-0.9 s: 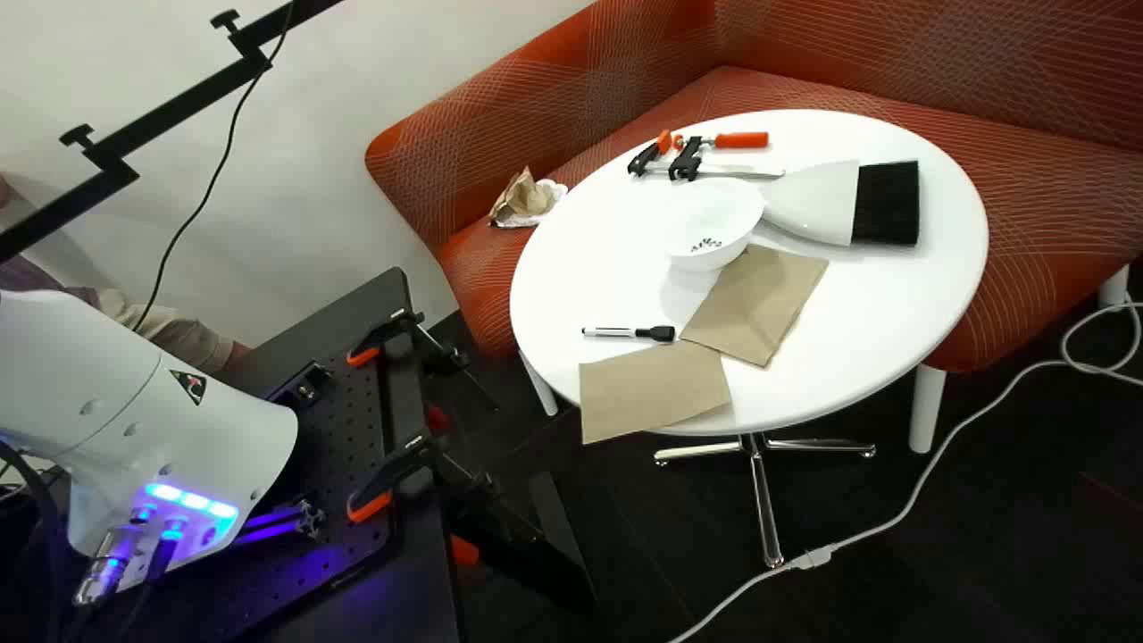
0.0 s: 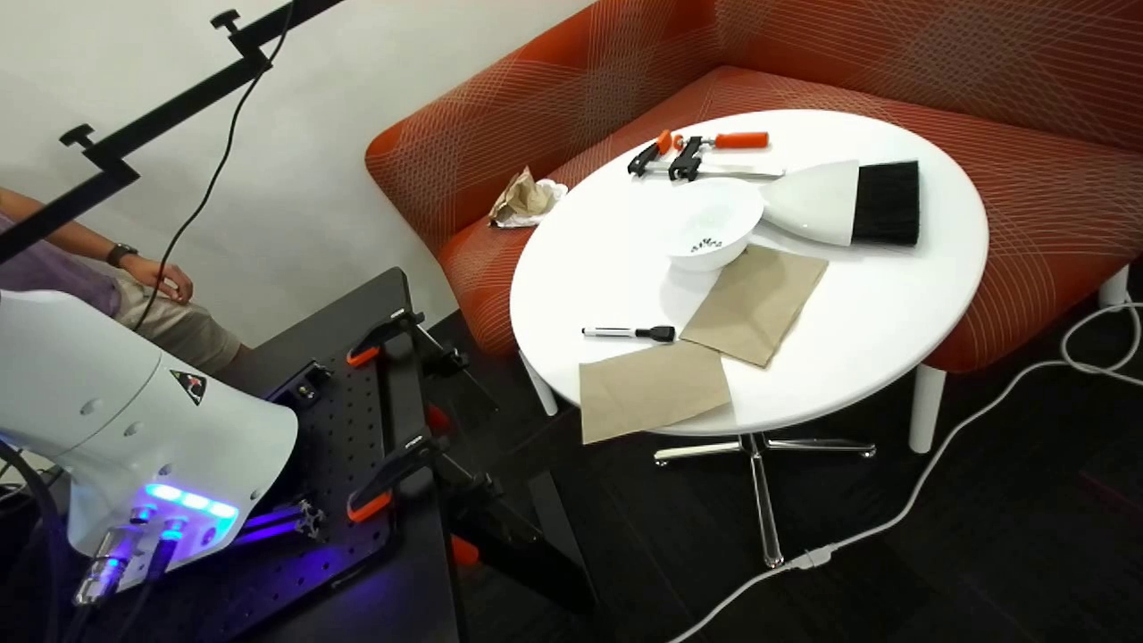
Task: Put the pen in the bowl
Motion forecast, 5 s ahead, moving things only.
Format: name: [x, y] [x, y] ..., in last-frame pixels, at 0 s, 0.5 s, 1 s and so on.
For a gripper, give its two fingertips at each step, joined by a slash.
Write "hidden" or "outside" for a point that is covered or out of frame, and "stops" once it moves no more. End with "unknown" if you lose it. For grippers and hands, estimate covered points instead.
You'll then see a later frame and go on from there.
gripper: outside outside [397, 62]/[398, 47] [472, 149]/[467, 118] [473, 146]/[468, 114] [513, 207]/[511, 162] [566, 268]/[569, 215] [599, 308]/[603, 255] [611, 334]/[616, 282] [622, 339]/[626, 299] [631, 328]/[632, 319]

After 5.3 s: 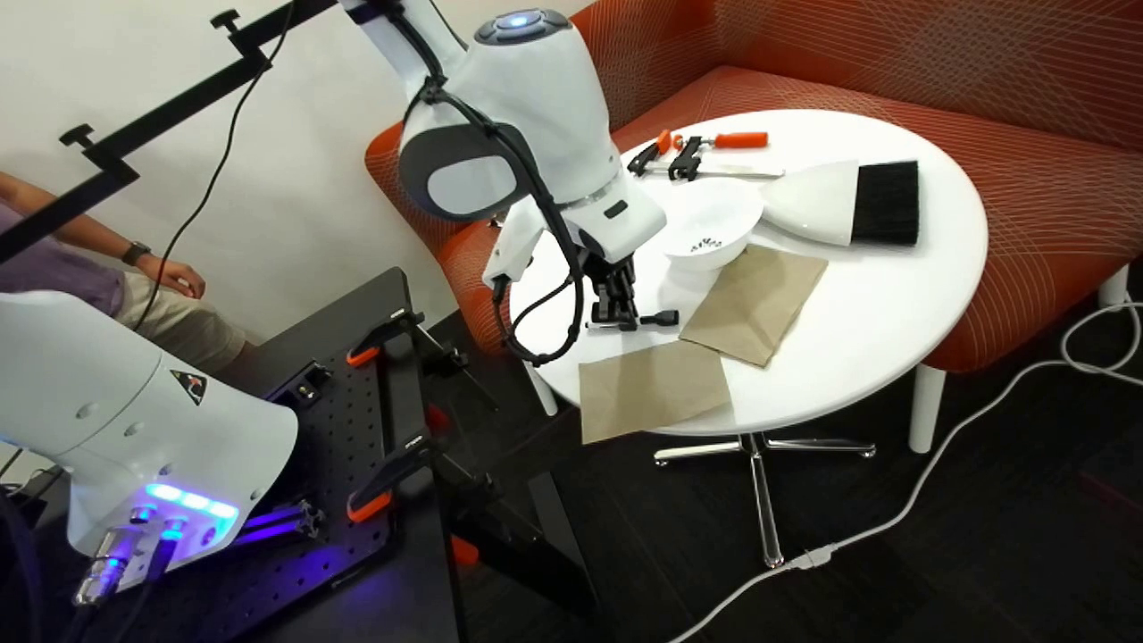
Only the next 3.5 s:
black and white marker pen: [632, 321] [615, 293] [623, 207] [660, 199] [698, 191] [718, 212] [723, 230] [723, 230]
gripper: [630, 327]/[631, 320] [610, 300]/[612, 293] [622, 212]/[623, 205] [670, 152]/[669, 146] [706, 180]/[705, 175] [713, 207]/[711, 198] [716, 203]/[710, 170] [698, 183]/[693, 140]

